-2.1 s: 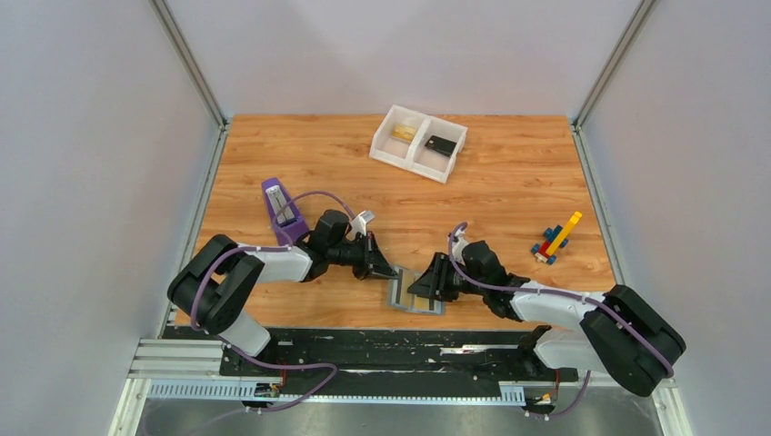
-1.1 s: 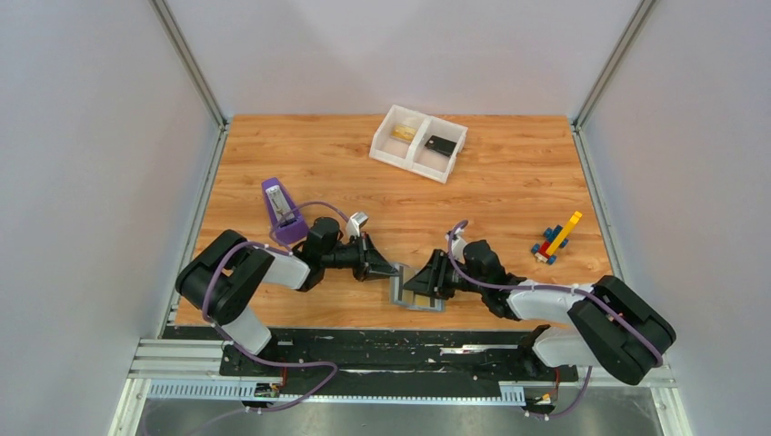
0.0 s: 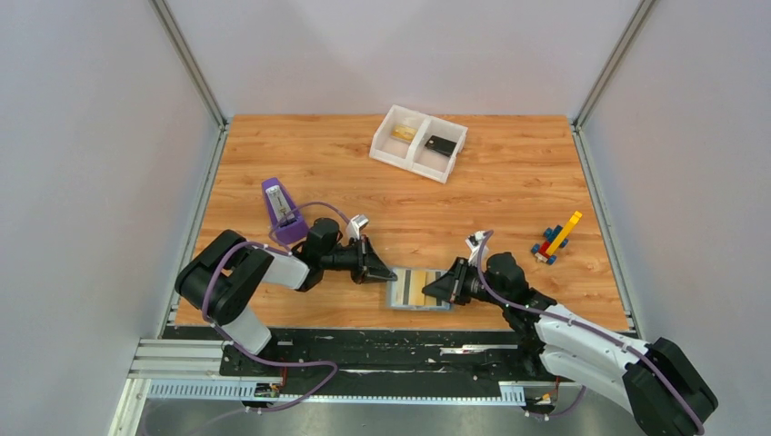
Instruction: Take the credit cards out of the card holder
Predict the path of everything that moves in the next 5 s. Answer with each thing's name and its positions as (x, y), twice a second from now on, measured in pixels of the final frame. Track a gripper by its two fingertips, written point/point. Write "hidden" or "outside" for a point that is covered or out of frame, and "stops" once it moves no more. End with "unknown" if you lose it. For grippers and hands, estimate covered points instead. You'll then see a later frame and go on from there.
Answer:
gold credit card: (417, 288) (420, 278) (422, 254) (420, 237) (414, 235) (409, 233) (405, 232) (401, 229) (395, 198) (388, 166) (395, 173)
robot's left gripper: (396, 276)/(396, 276) (393, 278)/(393, 278) (382, 270)/(394, 266) (380, 238)/(396, 232) (388, 232)/(403, 221) (396, 229)/(400, 225) (398, 231)/(398, 231) (393, 228)/(393, 228) (369, 158)/(369, 158) (380, 159)/(380, 159) (393, 180)/(393, 180)
robot's right gripper: (423, 289)/(423, 289) (429, 291)/(430, 291) (432, 268)/(433, 268) (427, 234)/(428, 233) (416, 234)/(417, 233) (412, 241)/(413, 239) (415, 257)/(429, 243) (430, 263)/(452, 244) (415, 263)/(446, 241) (427, 206)/(453, 201) (419, 185)/(431, 185)

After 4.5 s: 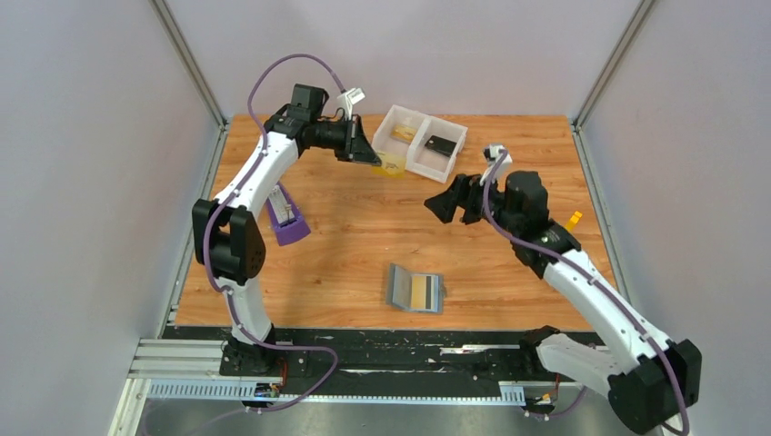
gold credit card: (388, 164) (396, 174) (403, 184) (408, 179) (414, 174) (416, 164) (409, 147) (398, 139) (399, 136) stops
robot's left gripper: (381, 162)/(381, 162) (394, 180)/(394, 180) (395, 181)/(395, 181) (394, 179)/(396, 179) (396, 172)/(397, 172) (396, 170)/(396, 170) (393, 140)/(393, 140) (383, 134)/(383, 134) (386, 135)/(386, 135) (392, 130)/(392, 130) (390, 125)/(398, 125)
robot's right gripper: (427, 201)/(450, 197) (419, 185)/(429, 186) (421, 181)/(422, 181) (429, 170)/(429, 170) (430, 173)/(431, 173) (431, 172)/(433, 173) (441, 182)/(457, 183) (444, 195)/(463, 197) (440, 198)/(459, 204) (439, 190)/(459, 197) (439, 179)/(461, 185)

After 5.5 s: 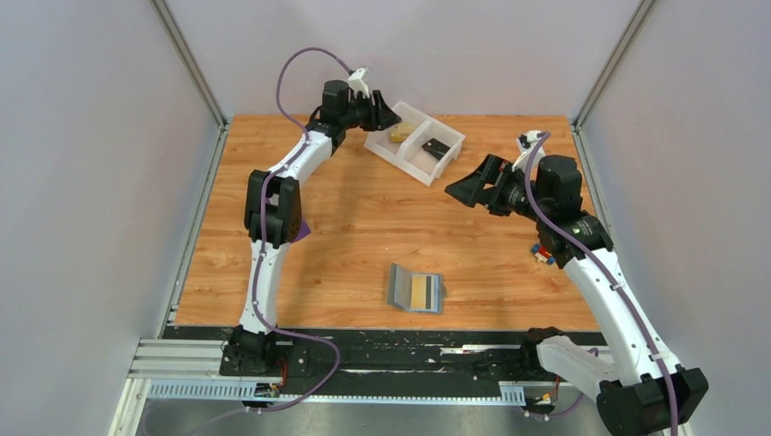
robot's left gripper: (392, 119)/(401, 119) (391, 150)/(402, 151) (394, 141)/(407, 143) (404, 153)/(416, 156) (405, 161)/(417, 163) (405, 152)/(418, 154) (386, 190)/(400, 190) (378, 266)/(389, 266) (383, 265)/(392, 264) (383, 265)/(392, 265) (388, 272)/(397, 272)
robot's right gripper: (448, 188)/(472, 195) (453, 209)/(479, 218) (451, 210)/(477, 220) (449, 211)/(475, 222) (450, 211)/(476, 220) (451, 211)/(477, 220) (429, 246)/(451, 255) (391, 283)/(413, 290) (395, 282)/(409, 287) (399, 282)/(411, 286) (406, 280)/(416, 284)

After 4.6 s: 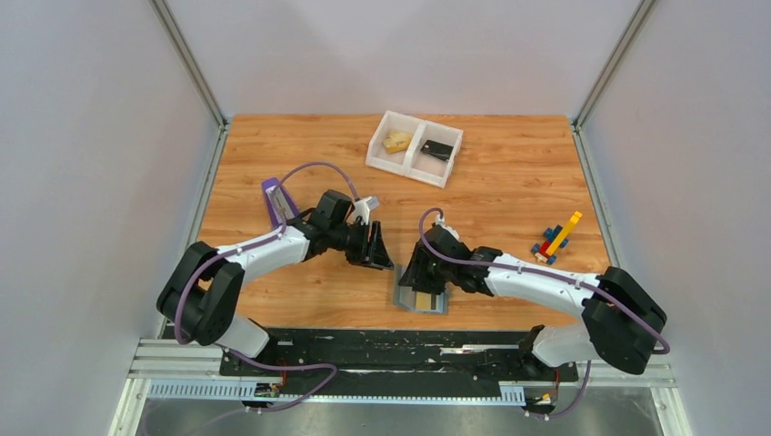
robot's left gripper: (384, 267)/(393, 266) (390, 274)/(398, 274) stops
robot's right gripper: (401, 282)/(413, 286) (405, 279)/(417, 284) (400, 279)/(414, 285) (401, 284)/(413, 288) (412, 287)/(426, 292) stops

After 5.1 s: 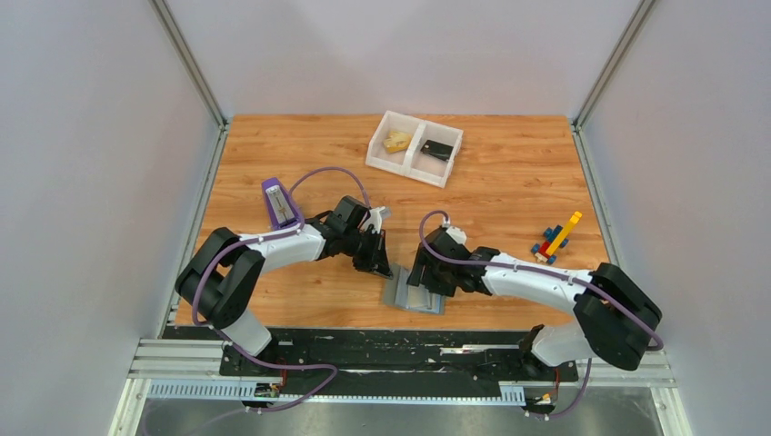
gold credit card: (422, 293) (422, 293) (422, 293) (422, 293) (423, 293) (423, 293) (423, 291) (422, 290) (420, 290) (419, 289) (416, 274)
robot's left gripper: (392, 276)/(392, 276) (392, 277)/(392, 277) (392, 263)/(400, 263) (403, 254)/(407, 254) (413, 268)/(414, 268) (405, 278)/(405, 278) (406, 288)/(410, 288) (411, 284)/(415, 284) (411, 287)/(416, 287) (416, 287)/(416, 287) (408, 276)/(408, 276)
robot's right gripper: (409, 282)/(430, 288) (396, 278)/(413, 283) (389, 280)/(404, 284) (390, 284)/(401, 286) (399, 284)/(407, 287) (410, 288)/(416, 289) (425, 288)/(431, 290) (430, 287)/(436, 289) (426, 291)/(431, 293) (426, 290)/(431, 292) (431, 286)/(437, 288)

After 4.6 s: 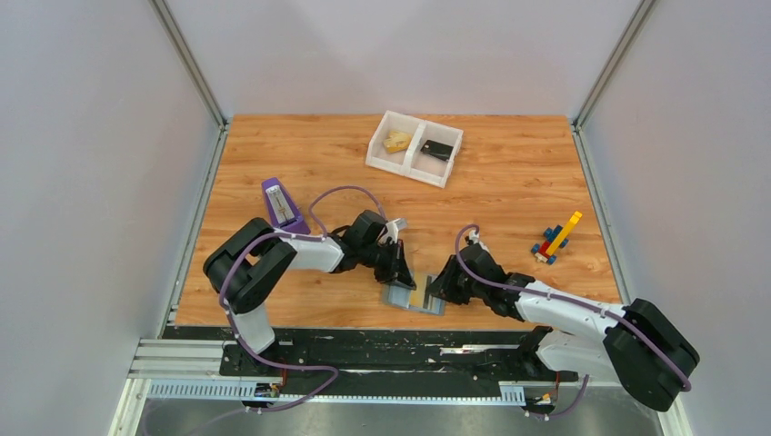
gold credit card: (419, 289) (415, 269) (411, 248) (412, 244) (411, 247) (411, 253) (420, 241) (419, 252) (416, 264) (422, 248) (425, 233)
robot's left gripper: (415, 287)/(415, 287) (408, 272)/(408, 272) (406, 245)/(406, 245) (408, 245)/(408, 245) (403, 245)/(405, 244) (380, 224)/(391, 222) (385, 226)/(395, 228) (397, 232)/(403, 241) (404, 259)/(404, 260) (411, 252)/(411, 252) (413, 229)/(413, 229)
robot's right gripper: (427, 289)/(432, 292) (430, 277)/(437, 279) (411, 265)/(422, 254) (406, 268)/(413, 251) (411, 252)/(412, 251) (416, 254)/(417, 253) (429, 236)/(430, 236) (426, 252)/(427, 252) (420, 263)/(421, 262) (428, 241)/(442, 238) (431, 228)/(444, 236)

